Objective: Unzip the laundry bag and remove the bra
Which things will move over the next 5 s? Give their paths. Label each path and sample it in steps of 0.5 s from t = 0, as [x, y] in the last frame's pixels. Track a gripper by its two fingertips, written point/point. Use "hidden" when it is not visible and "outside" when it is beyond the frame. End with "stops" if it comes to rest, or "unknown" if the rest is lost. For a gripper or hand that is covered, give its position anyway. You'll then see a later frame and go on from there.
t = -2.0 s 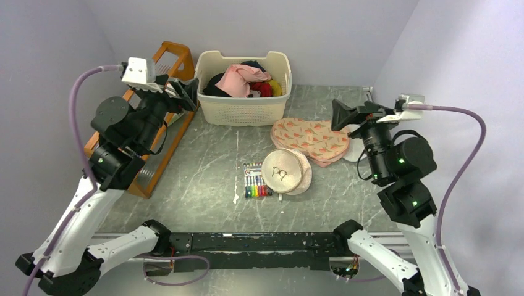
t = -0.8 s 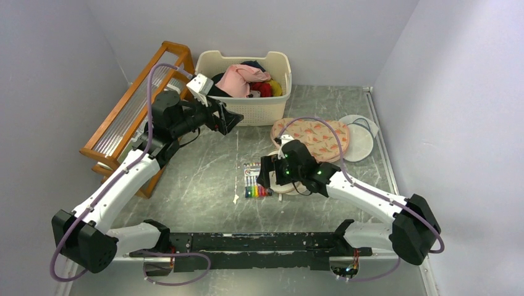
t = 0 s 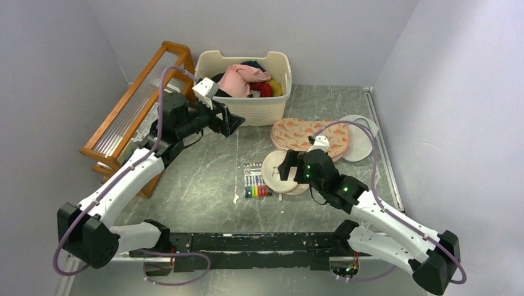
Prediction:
round cream mesh laundry bag: [287, 171] [285, 171] [273, 160] [257, 149] [276, 161] [274, 162] [274, 166] [274, 167] [276, 169] [283, 168] [279, 163]
pack of coloured markers: [258, 180] [258, 180] [250, 181] [243, 183] stops
robot's left gripper: [229, 108]/[245, 119] [231, 113]/[247, 124] [227, 109]/[244, 121] [222, 106]/[240, 118] [224, 107]/[242, 120] [254, 149]/[260, 170] [263, 171]/[263, 188] [262, 175]/[262, 188] [262, 178]/[262, 179] [264, 159]/[264, 159] [263, 153]/[263, 153]
robot's right gripper: [279, 167]/[303, 168] [282, 177]/[303, 179] [276, 166]/[278, 166] [253, 150]/[253, 150] [279, 174]/[279, 174] [280, 164]/[280, 164] [281, 167]/[282, 168] [281, 169]/[281, 169] [281, 168]/[281, 168] [295, 153]/[307, 153] [278, 159]/[290, 150]

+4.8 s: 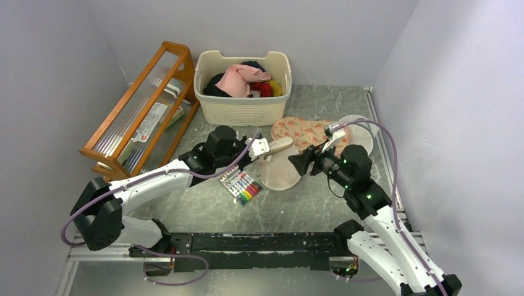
robot's left gripper: [262, 154]/[262, 154] [262, 152]/[262, 152] [261, 149]/[261, 149] [261, 149]/[261, 149] [261, 150]/[261, 150] [261, 150]/[261, 150] [261, 150]/[261, 150] [264, 145]/[264, 145] [263, 147]/[263, 147] [264, 144]/[268, 157] [270, 153]/[270, 153]
robot's right gripper: [289, 156]/[302, 150] [269, 169]/[280, 153] [265, 160]/[270, 149] [259, 156]/[263, 145] [261, 151]/[264, 143] [266, 147]/[269, 143] [267, 146]/[268, 145] [280, 140]/[281, 138] [289, 140]/[290, 139] [279, 144]/[280, 143] [275, 151]/[276, 150]

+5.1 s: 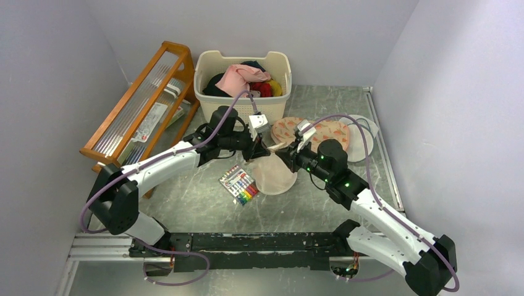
robot's left gripper: [270, 153]/[270, 153] [269, 150]/[269, 150] [267, 145]/[271, 157] [271, 148]/[274, 159] [275, 155]/[275, 156] [273, 153]/[273, 153] [271, 149]/[271, 149] [269, 145]/[271, 152] [275, 152]/[277, 163] [274, 155]/[274, 155] [268, 150]/[268, 150]
robot's right gripper: [276, 151]/[277, 150] [294, 142]/[295, 142] [293, 144]/[294, 144] [283, 150]/[283, 150] [282, 154]/[282, 154] [284, 153]/[285, 153] [298, 144]/[299, 144] [297, 146]/[298, 145] [280, 155]/[280, 155] [280, 155]/[281, 154] [297, 149]/[298, 149]

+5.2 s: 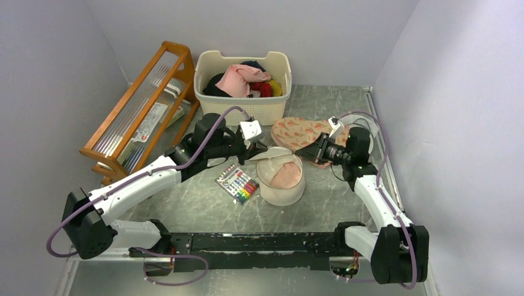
round cream mesh laundry bag: [279, 176] [281, 178] [272, 178] [276, 177] [277, 173] [270, 167] [268, 165] [265, 164] [267, 168] stops
pale pink bra: [285, 177] [285, 178] [273, 181] [280, 181] [287, 178] [284, 174] stops
robot's left gripper: [267, 148]/[267, 148] [267, 147]/[271, 158] [272, 157]/[272, 157] [267, 153]/[267, 153] [267, 157]/[267, 157] [261, 137]/[261, 137] [257, 134]/[257, 134] [241, 127]/[245, 130] [237, 119]/[252, 130] [252, 130]/[264, 143] [226, 113]/[244, 124]
robot's right gripper: [296, 152]/[297, 152] [291, 152]/[291, 152] [278, 153]/[278, 153] [284, 152]/[285, 152] [281, 155]/[281, 155] [289, 148]/[303, 147] [288, 173]/[302, 173] [296, 179]/[307, 181] [298, 167]/[311, 170] [286, 162]/[297, 161] [270, 168]/[280, 166]

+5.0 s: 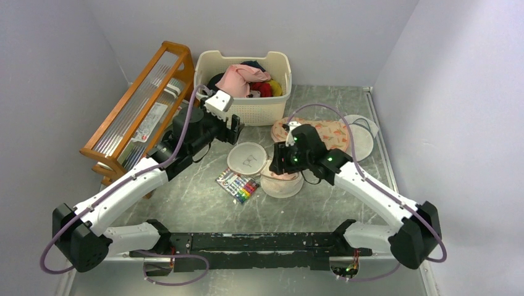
pale pink bra: [282, 173] [282, 173] [282, 173] [281, 173] [279, 167] [285, 157] [285, 138] [274, 107] [267, 83] [262, 74] [265, 80]
robot's left gripper: [225, 113]/[244, 124] [225, 113]/[243, 124] [225, 113]/[243, 124] [225, 113]/[243, 124] [225, 113]/[243, 124] [225, 114]/[243, 124] [225, 114]/[243, 124] [213, 109]/[232, 117] [203, 104]/[221, 111] [203, 104]/[219, 111] [208, 107]/[223, 114]
robot's right gripper: [270, 168]/[280, 166] [273, 169]/[286, 165] [282, 167]/[282, 166] [279, 159]/[280, 159] [280, 148]/[281, 148] [294, 135]/[295, 134] [317, 107]/[317, 107] [297, 77]/[298, 77] [275, 29]/[276, 29] [251, 51]/[251, 51] [263, 79]/[265, 80]

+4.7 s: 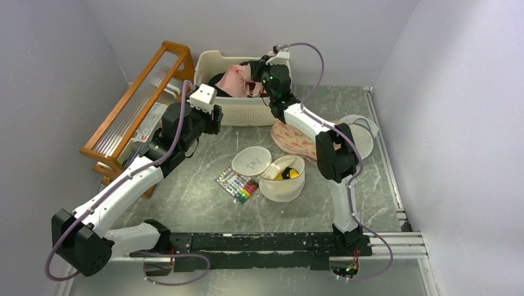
yellow and black bra: [286, 176] [286, 176] [286, 176] [288, 178] [289, 179] [290, 181] [292, 184] [292, 185] [292, 185] [291, 181] [291, 174]
robot's left gripper: [207, 107]/[222, 113] [209, 107]/[224, 114] [213, 109]/[229, 116] [216, 108]/[234, 118] [245, 127]/[259, 141] [277, 178]/[287, 190] [288, 178]/[295, 185] [286, 183]/[296, 193] [292, 183]/[298, 189] [292, 184]/[292, 184] [296, 173]/[296, 173]
robot's right gripper: [251, 61]/[252, 61] [265, 76]/[276, 77] [278, 120]/[301, 118] [278, 167]/[302, 167] [290, 183]/[306, 184] [294, 188]/[298, 188] [296, 200]/[300, 201] [297, 197]/[301, 199] [299, 196]/[303, 198] [297, 189]/[306, 192] [290, 187]/[301, 191]

